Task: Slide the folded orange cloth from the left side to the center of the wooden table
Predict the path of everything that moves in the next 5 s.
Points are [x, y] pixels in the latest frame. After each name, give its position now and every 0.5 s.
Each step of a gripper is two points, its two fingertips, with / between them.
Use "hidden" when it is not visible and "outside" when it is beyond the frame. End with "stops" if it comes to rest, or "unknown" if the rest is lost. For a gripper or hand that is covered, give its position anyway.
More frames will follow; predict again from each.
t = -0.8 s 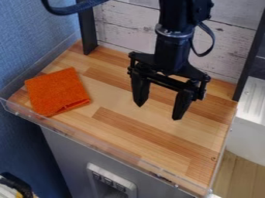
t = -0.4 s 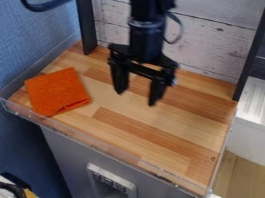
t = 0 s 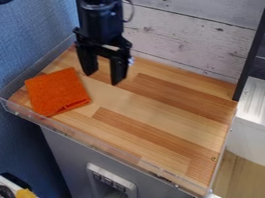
folded orange cloth: [57, 91] [57, 91] [57, 91] [57, 91] [57, 91] [59, 92] [84, 93] [109, 97] [123, 99] stops
black robot gripper: [88, 76]/[114, 85] [71, 69]/[92, 78] [53, 63]/[69, 71] [53, 72]/[59, 75] [59, 86]/[63, 88] [63, 92]/[67, 94] [89, 94]/[93, 95] [113, 97]/[117, 98] [127, 97]/[131, 98] [140, 77]/[159, 83] [148, 66]/[175, 74]

